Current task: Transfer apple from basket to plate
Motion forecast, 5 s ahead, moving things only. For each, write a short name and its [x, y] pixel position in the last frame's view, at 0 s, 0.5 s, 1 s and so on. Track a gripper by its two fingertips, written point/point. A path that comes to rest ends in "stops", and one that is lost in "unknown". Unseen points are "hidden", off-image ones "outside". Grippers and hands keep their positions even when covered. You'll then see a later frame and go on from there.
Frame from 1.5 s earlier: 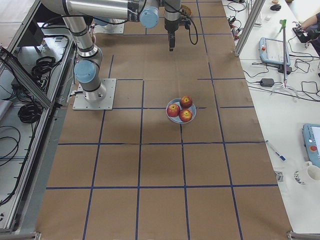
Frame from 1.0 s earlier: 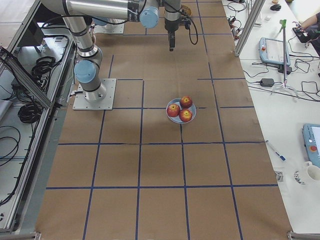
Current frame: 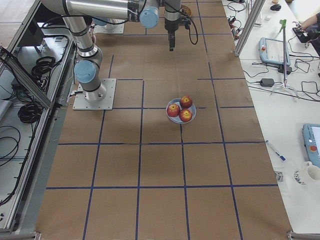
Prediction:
red-yellow apple: hidden hidden hidden hidden hidden hidden hidden hidden [175, 38] [176, 50] [175, 51]
robot's left gripper: outside outside outside/[165, 4] [173, 8]/[169, 13] [174, 11]/[170, 16] [174, 14]/[171, 18] [177, 12]/[175, 14] [176, 16]/[175, 19] [173, 37]/[172, 41] [175, 48]/[175, 53] [175, 49]/[174, 54]

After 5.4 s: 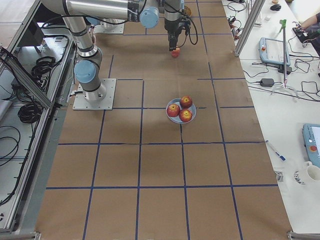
red-yellow apple: [175, 52] [175, 52] [175, 52] [175, 52] [175, 52] [175, 52] [175, 52] [175, 51] [179, 52] [183, 55] [186, 62]
robot's left gripper: [177, 42]/[175, 50] [172, 8]/[170, 15] outside stops
robot's right gripper: [170, 41]/[171, 51] [170, 40]/[171, 50] [172, 37]/[173, 47] [175, 33]/[175, 42] [179, 38]/[179, 46] [179, 44]/[179, 52] [176, 49]/[176, 57] [176, 51]/[176, 57] [180, 48]/[180, 54] [184, 48]/[184, 54] [187, 64]/[187, 71]

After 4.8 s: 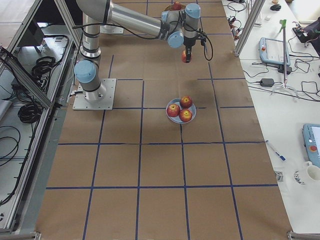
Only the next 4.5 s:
red-yellow apple: [186, 56] [186, 73] [185, 89] [184, 102] [182, 102] stops
robot's right gripper: [187, 56]/[187, 63] [185, 80]/[185, 87] [186, 97]/[187, 105] [186, 100]/[187, 108] [185, 100]/[186, 109] [185, 97]/[187, 108] [187, 80]/[190, 92] [178, 54]/[180, 64] [171, 43]/[173, 53] [170, 41]/[172, 50]

